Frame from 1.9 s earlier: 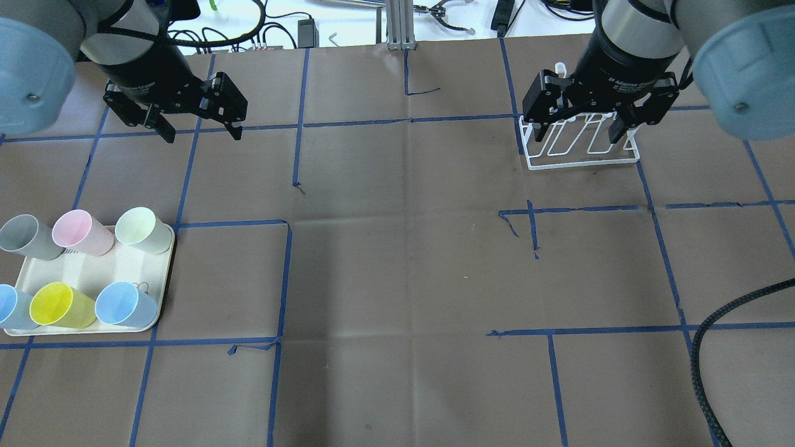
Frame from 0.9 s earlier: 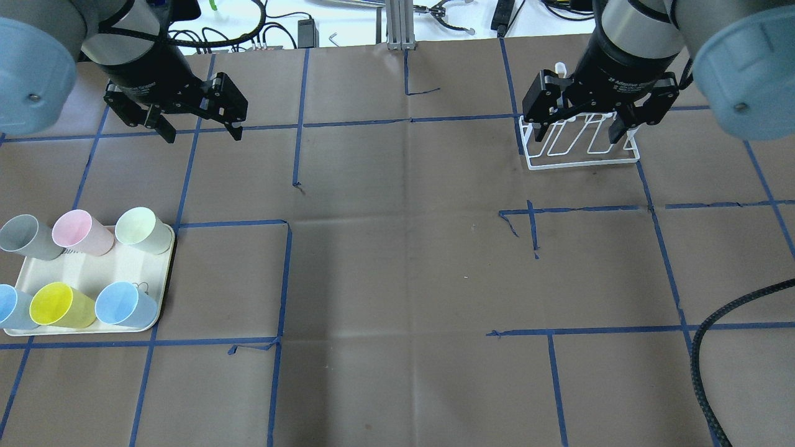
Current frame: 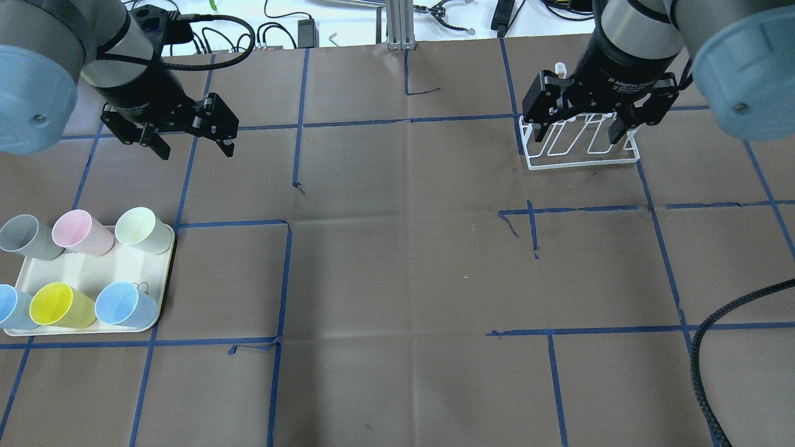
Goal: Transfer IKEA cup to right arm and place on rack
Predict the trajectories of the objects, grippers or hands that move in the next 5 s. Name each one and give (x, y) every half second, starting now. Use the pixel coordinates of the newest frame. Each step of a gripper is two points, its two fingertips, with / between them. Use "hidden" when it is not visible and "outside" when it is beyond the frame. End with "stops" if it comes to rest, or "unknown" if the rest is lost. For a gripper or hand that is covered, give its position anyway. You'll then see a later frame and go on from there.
white cup: (144, 231) (144, 231) (144, 231) (144, 231) (144, 231) (144, 231) (142, 236) (124, 243) (97, 215) (124, 149) (189, 121)
robot's left gripper: (170, 154)/(229, 151) (118, 173)/(172, 172) (90, 195)/(140, 195) (116, 214)/(162, 214) (131, 224)/(175, 224) (138, 228)/(176, 228) (150, 233)/(166, 233) (143, 239)/(144, 239) (115, 211)/(116, 211) (140, 142)/(142, 142) (220, 88)/(221, 88)
robot's right gripper: (539, 138)/(607, 140) (539, 138)/(606, 140) (539, 138)/(607, 140) (531, 128)/(597, 131) (485, 80)/(542, 92) (465, 69)/(515, 95) (430, 50)/(472, 87) (439, 39)/(463, 90) (432, 55)/(447, 108) (442, 57)/(447, 112) (462, 55)/(462, 111)

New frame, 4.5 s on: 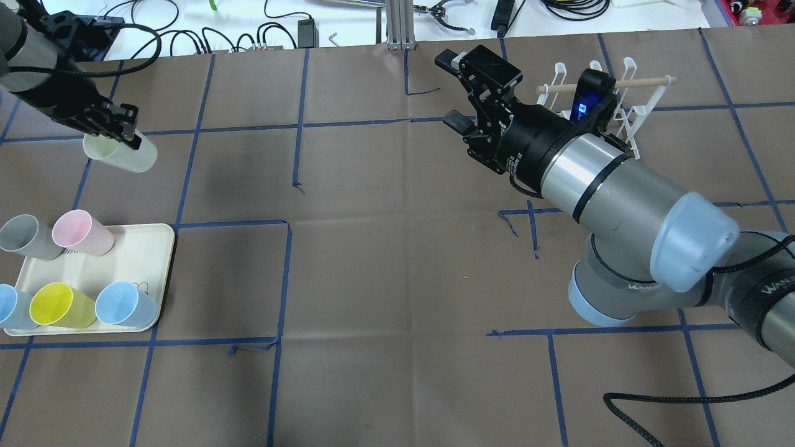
white cup: (121, 150) (186, 123) (251, 95) (316, 69) (358, 102) (379, 113) (379, 122) stops
robot's left gripper: (136, 146)/(137, 146) (217, 91)/(218, 91) (264, 45)/(265, 45) (320, 80)/(321, 80) (366, 120)/(367, 121) (384, 131)/(385, 132) stops
robot's right gripper: (441, 57)/(447, 112) (461, 56)/(462, 111) (470, 51)/(467, 108) (472, 62)/(465, 121) (461, 70)/(453, 129) (445, 84)/(437, 142) (437, 94)/(430, 152) (415, 96)/(409, 153) (401, 91)/(397, 148) (386, 88)/(384, 145) (381, 93)/(380, 141)

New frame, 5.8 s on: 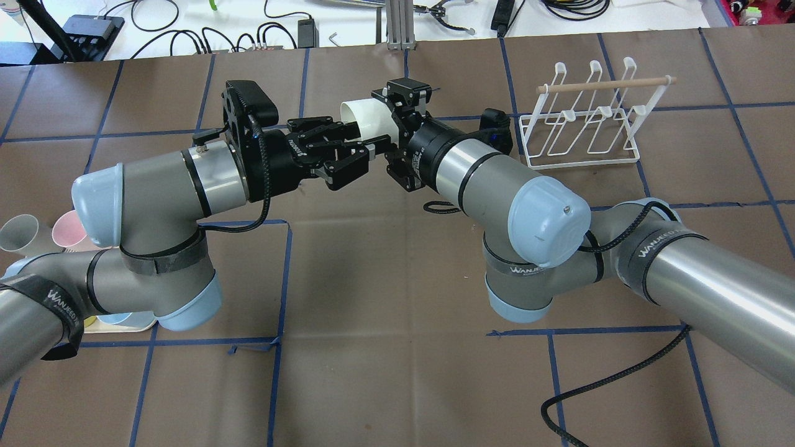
white cup: (376, 120) (375, 119) (395, 101) (442, 73) (504, 50) (553, 29) (570, 15) (569, 25) (563, 52) (554, 83) (554, 83)
robot's left gripper: (376, 128)/(389, 139) (337, 114)/(371, 139) (276, 96)/(314, 111) (226, 89)/(271, 88) (198, 96)/(250, 91) (168, 141)/(228, 135) (133, 188)/(198, 185) (69, 242)/(132, 241) (46, 279)/(103, 279) (90, 297)/(141, 297) (111, 305)/(156, 305)
robot's right gripper: (378, 95)/(378, 136) (377, 92)/(377, 134) (394, 67)/(396, 109) (439, 40)/(450, 77) (506, 22)/(529, 48) outside/(576, 10) outside (555, 12)/(589, 13) (550, 33)/(582, 35) (544, 39)/(585, 42) (543, 25)/(588, 28)

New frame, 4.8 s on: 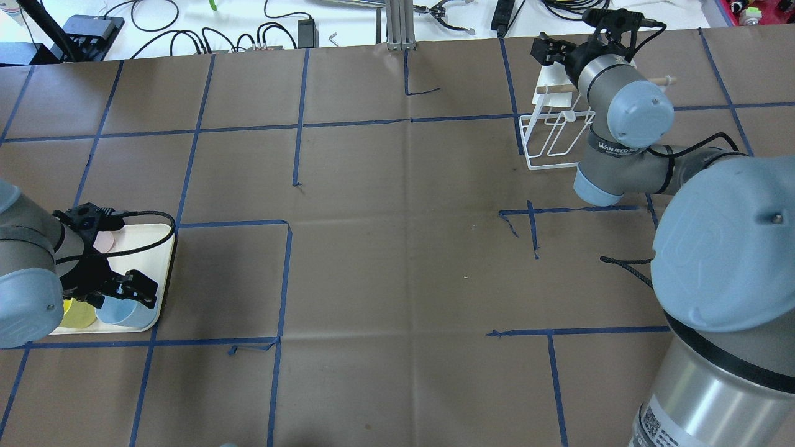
light blue cup: (125, 305) (125, 305) (122, 310) (127, 247) (134, 177) (140, 107) (228, 66) (315, 35) (362, 45) (381, 60) (383, 71)
robot's left gripper: (104, 302)/(152, 302) (112, 307)/(156, 307) (132, 309)/(142, 309) (115, 287)/(116, 287) (70, 211)/(71, 211) (143, 106)/(145, 106) (243, 38)/(244, 39) (319, 50)/(320, 51) (368, 64)/(369, 65) (389, 79)/(389, 80) (389, 90)/(390, 90)
robot's right gripper: (543, 36)/(587, 40) (544, 1)/(592, 4) outside outside/(532, 24) (465, 13)/(478, 65) (472, 26)/(464, 84) (475, 25)/(462, 83) (479, 26)/(460, 85) (479, 29)/(460, 88) (461, 44)/(450, 102) (443, 41)/(441, 98)

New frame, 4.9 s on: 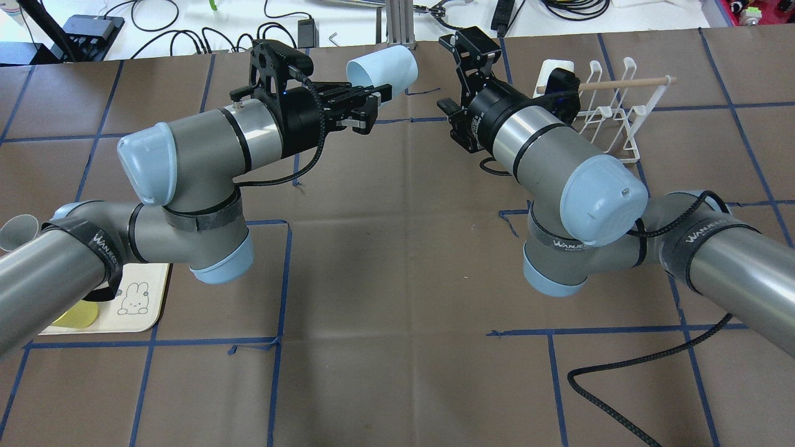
light blue cup: (383, 71) (383, 72) (383, 72) (382, 72) (381, 73) (380, 73) (382, 72) (386, 69) (428, 41) (486, 28) (549, 19)
robot's left gripper: (389, 90)/(390, 90) (389, 91)/(390, 91) (389, 91)/(390, 91) (389, 90)/(390, 91) (389, 89)/(390, 90) (387, 87)/(388, 87) (363, 75)/(388, 86) (328, 67)/(373, 83) (262, 66)/(309, 72) (206, 69)/(257, 65) (178, 101)/(233, 96)
robot's right gripper: (446, 41)/(442, 99) (424, 38)/(425, 94) (406, 41)/(408, 97) (390, 42)/(394, 96) (385, 44)/(390, 94) (384, 48)/(387, 87) (383, 47)/(387, 86) (388, 41)/(392, 80) (433, 10)/(438, 48) outside/(499, 26) outside/(579, 4)

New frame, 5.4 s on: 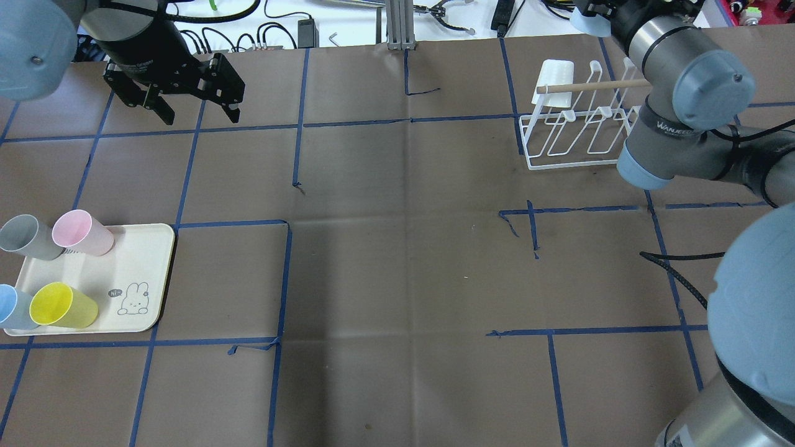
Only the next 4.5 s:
light blue cup: (596, 12) (617, 15) (632, 22) (634, 36) (630, 53) (625, 69) (621, 80) stops
robot's left gripper: (175, 120)/(234, 118) (175, 131)/(235, 129) stops
robot's right gripper: outside outside (617, 7)/(650, 6) (620, 21)/(652, 21) (615, 40)/(646, 41) (614, 36)/(659, 37) (627, 4)/(676, 6) (615, 5)/(665, 13) (595, 69)/(649, 80) (597, 129)/(660, 140)

